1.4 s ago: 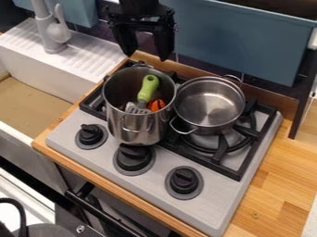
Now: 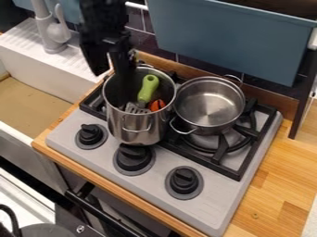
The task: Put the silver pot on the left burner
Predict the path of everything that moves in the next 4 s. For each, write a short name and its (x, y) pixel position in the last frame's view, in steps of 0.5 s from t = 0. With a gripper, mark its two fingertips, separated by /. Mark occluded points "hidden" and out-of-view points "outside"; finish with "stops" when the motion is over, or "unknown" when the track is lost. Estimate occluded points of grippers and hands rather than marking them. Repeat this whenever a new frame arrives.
tall silver pot: (139, 105) (139, 105) (138, 105) (127, 104) (121, 101) (120, 88) (124, 72) (127, 64) (129, 65)
spatula with green handle: (143, 96) (143, 96) (142, 95) (128, 96) (103, 101) (106, 85) (111, 69) (116, 63) (119, 66)
orange toy food: (156, 107) (156, 107) (155, 106) (145, 103) hidden (134, 84) (136, 69) (138, 62) (140, 64)
black robot gripper: (98, 75)/(127, 88) (91, 86)/(119, 96) (91, 87)/(109, 94) (92, 87)/(98, 89) (84, 89)/(89, 91) (89, 72)/(94, 74) (94, 59)/(99, 60) (97, 51)/(102, 53) (98, 51)/(103, 53)

